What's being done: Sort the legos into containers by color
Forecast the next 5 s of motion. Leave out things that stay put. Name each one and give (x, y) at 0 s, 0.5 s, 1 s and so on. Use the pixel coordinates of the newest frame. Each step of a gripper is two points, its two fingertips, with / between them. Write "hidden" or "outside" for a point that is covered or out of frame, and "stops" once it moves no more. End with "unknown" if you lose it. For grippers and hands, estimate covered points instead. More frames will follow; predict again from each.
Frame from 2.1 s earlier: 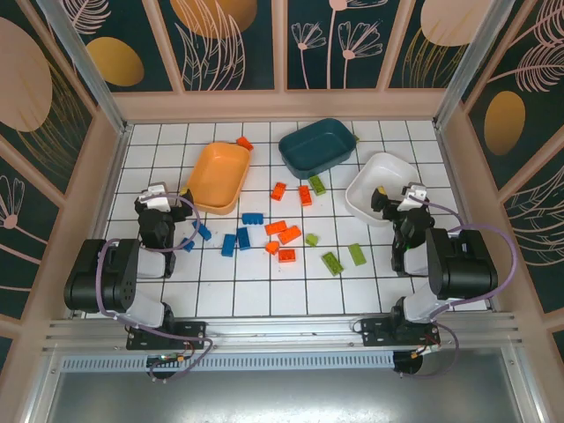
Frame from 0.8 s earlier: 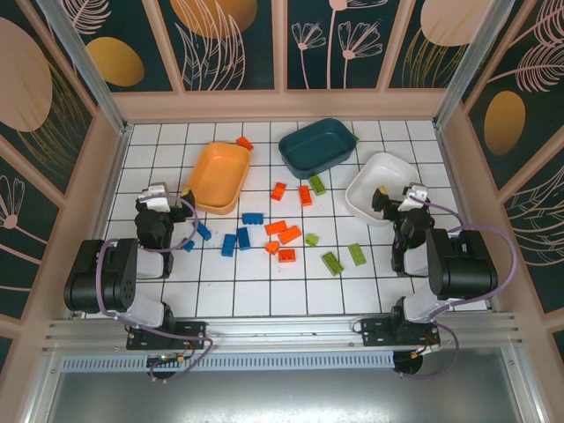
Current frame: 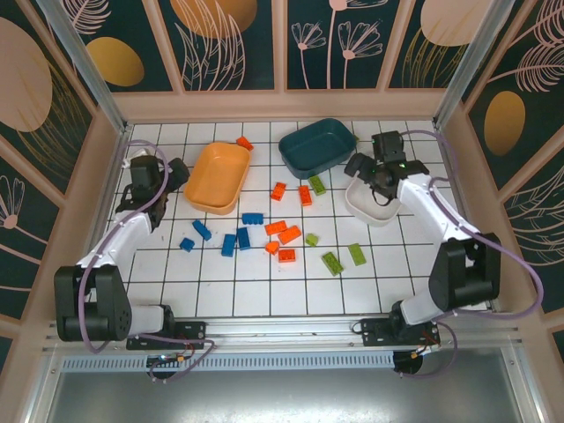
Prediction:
small green brick: hidden (413, 199) (413, 199) (413, 199) (413, 199) (413, 199) (413, 197) (414, 192) (397, 178) (378, 179) (367, 192)
robot's left gripper: (151, 182)/(177, 165) (179, 193)/(204, 178) (184, 195)/(210, 179) (186, 195)/(212, 179) (185, 196)/(212, 182) (185, 202)/(212, 189) (185, 202)/(212, 189) (189, 201)/(215, 187) (197, 203)/(219, 185) (198, 219)/(218, 200) (196, 232)/(217, 214)
robot's right gripper: (355, 169)/(382, 184) (409, 189)/(423, 208) (432, 206)/(438, 225) (418, 193)/(426, 210) (408, 193)/(418, 209) (409, 189)/(420, 204) (409, 195)/(416, 205) (410, 197)/(416, 206) (397, 172)/(403, 180) (367, 174)/(374, 180) (363, 189)/(372, 195)

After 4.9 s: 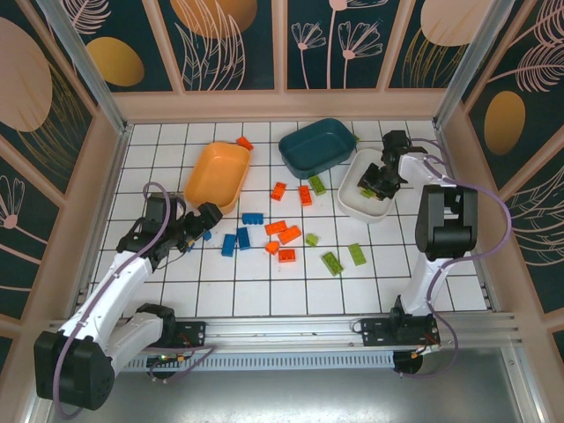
long green brick: (357, 255) (357, 255) (357, 255) (357, 255) (357, 255) (357, 255) (359, 255) (358, 251) (356, 229) (371, 194) (377, 194)
robot's left gripper: (197, 233)/(218, 214) (196, 234)/(217, 216) (200, 231)/(221, 213) (210, 227)/(231, 211) (228, 231)/(251, 219) (233, 225)/(256, 213) (231, 224)/(254, 212) (229, 226)/(252, 214) (233, 220)/(257, 207) (237, 210)/(261, 199) (239, 198)/(265, 188)
robot's right gripper: (362, 189)/(370, 194) (363, 186)/(376, 193) (365, 172)/(380, 180) (349, 197)/(366, 202) (344, 240)/(361, 242) (347, 254)/(364, 256) (351, 255)/(367, 258) (357, 256)/(365, 257) (346, 224)/(354, 226) (368, 191)/(375, 195) (376, 182)/(387, 190)

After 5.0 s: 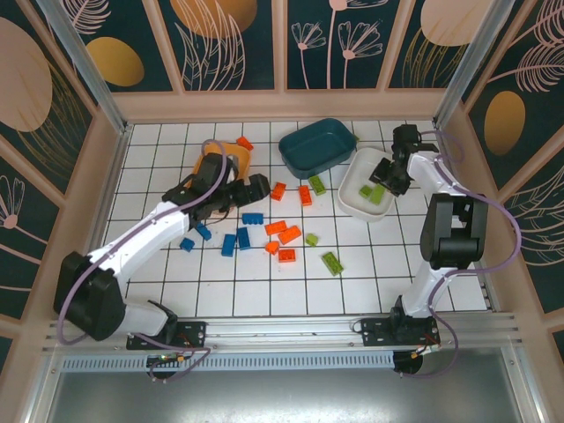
teal container: (317, 148) (317, 148) (318, 149) (320, 152) (309, 151) (305, 147) (301, 139) (297, 130) (290, 125) (284, 120) (279, 119)
long green brick: (377, 194) (378, 199) (378, 199) (379, 201) (382, 204) (382, 205) (382, 205) (382, 205) hidden hidden hidden
small green brick: (353, 139) (353, 139) (353, 139) hidden (353, 139) (353, 139) (353, 139) (347, 145) (331, 159) (315, 173) (310, 179)
robot's left gripper: (239, 197)/(265, 187) (273, 162)/(295, 156) (277, 160)/(292, 155) (284, 160)/(287, 159) (269, 162)/(271, 161) (265, 154)/(268, 152) (265, 154)/(268, 152) (263, 143)/(265, 141) (255, 131)/(257, 128) (246, 129)/(249, 127) (243, 133)/(245, 131)
robot's right gripper: (376, 182)/(387, 189) (374, 168)/(387, 177) (372, 139)/(384, 149) (364, 127)/(375, 137) (359, 133)/(369, 143) (356, 128)/(365, 138) (354, 125)/(361, 135) (355, 123)/(359, 132) (339, 132)/(345, 140) (302, 167)/(314, 172) (306, 173)/(319, 175)

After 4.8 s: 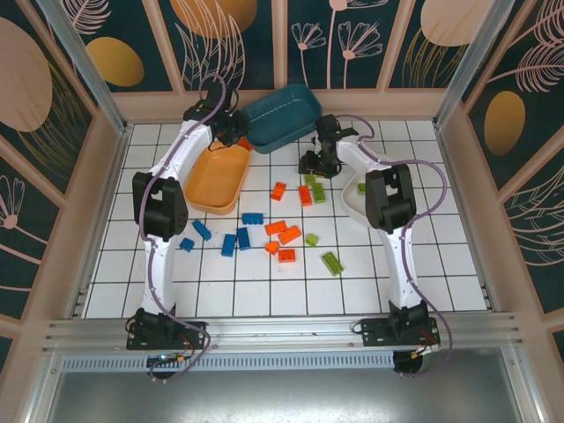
teal container: (281, 119) (276, 120) (272, 130) (288, 126) (308, 137) (315, 150) stops
small green brick: (309, 179) (311, 180) (314, 181) (329, 167) (360, 190) (370, 205) hidden hidden hidden hidden hidden
robot's left gripper: (243, 133)/(246, 131) (239, 135)/(241, 133) (235, 142)/(237, 140) (238, 142)/(240, 140) (278, 154)/(280, 153) (277, 161)/(281, 158) (276, 162)/(285, 154) (247, 163)/(264, 155) (230, 230)/(248, 225) (230, 230)/(248, 224) (229, 235)/(247, 229)
robot's right gripper: (303, 173)/(316, 175) (305, 174)/(318, 175) (308, 177)/(317, 177) (312, 165)/(321, 166) (369, 187)/(377, 190) (370, 198)/(381, 204) (367, 175)/(380, 183) (330, 177)/(345, 181) (310, 239)/(325, 237) (306, 242)/(321, 239) (309, 245)/(321, 241)

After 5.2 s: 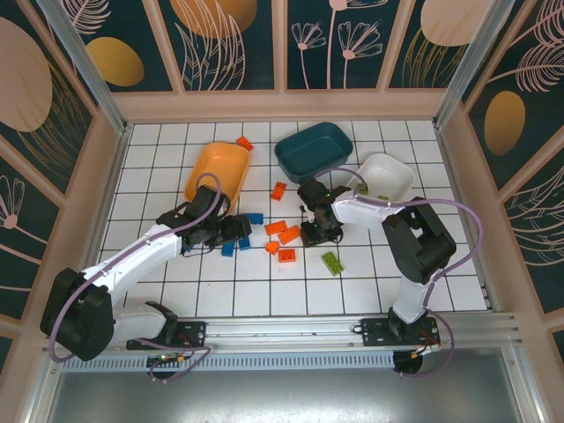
orange container: (218, 178) (218, 178) (218, 178) (218, 178) (207, 177) (207, 173) (205, 177) (202, 183) stops
robot's left gripper: (229, 235)/(247, 229) (229, 236)/(247, 230) (235, 197)/(254, 193) (262, 167)/(281, 165) (240, 173)/(259, 171) (238, 132)/(260, 124) (242, 136)/(261, 124) (249, 126)/(255, 123) (245, 133)/(247, 131) (243, 142)/(244, 141) (244, 148)/(245, 147)
robot's right gripper: (309, 243)/(320, 240) (310, 232)/(316, 230) (364, 186)/(371, 188) (371, 194)/(378, 197) (366, 193)/(379, 200) (356, 188)/(371, 195) (336, 191)/(351, 198) (321, 179)/(334, 185) (323, 171)/(336, 176) (328, 176)/(341, 182) (334, 178)/(346, 184)

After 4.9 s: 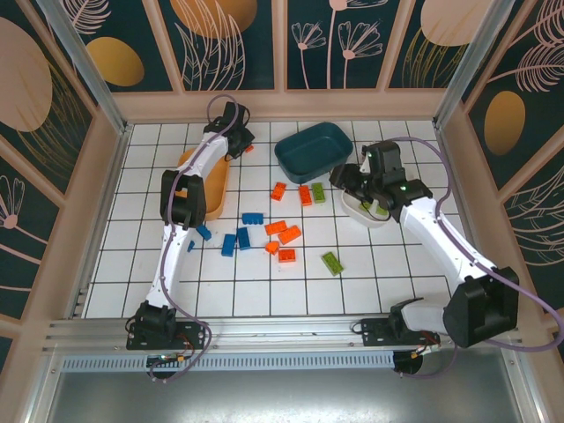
orange brick: (246, 145) (258, 174) (253, 198) (251, 210) (252, 209) (250, 209) (235, 187) (217, 183) (204, 198) (206, 199) (208, 200)
robot's left gripper: (243, 146)/(244, 145) (256, 174)/(257, 173) (248, 202)/(260, 198) (240, 207)/(254, 201) (244, 213)/(258, 206) (244, 210)/(253, 207) (246, 184)/(255, 182) (200, 181)/(211, 179) (194, 194)/(213, 192) (214, 158)/(238, 154) (259, 181)/(278, 182)
robot's right gripper: (333, 177)/(345, 183) (336, 180)/(348, 187) (334, 184)/(346, 191) (329, 192)/(341, 198) (332, 199)/(343, 205) (332, 200)/(344, 206) (329, 199)/(341, 205) (305, 206)/(319, 210) (290, 216)/(306, 217) (309, 219)/(325, 223) (323, 215)/(337, 221)

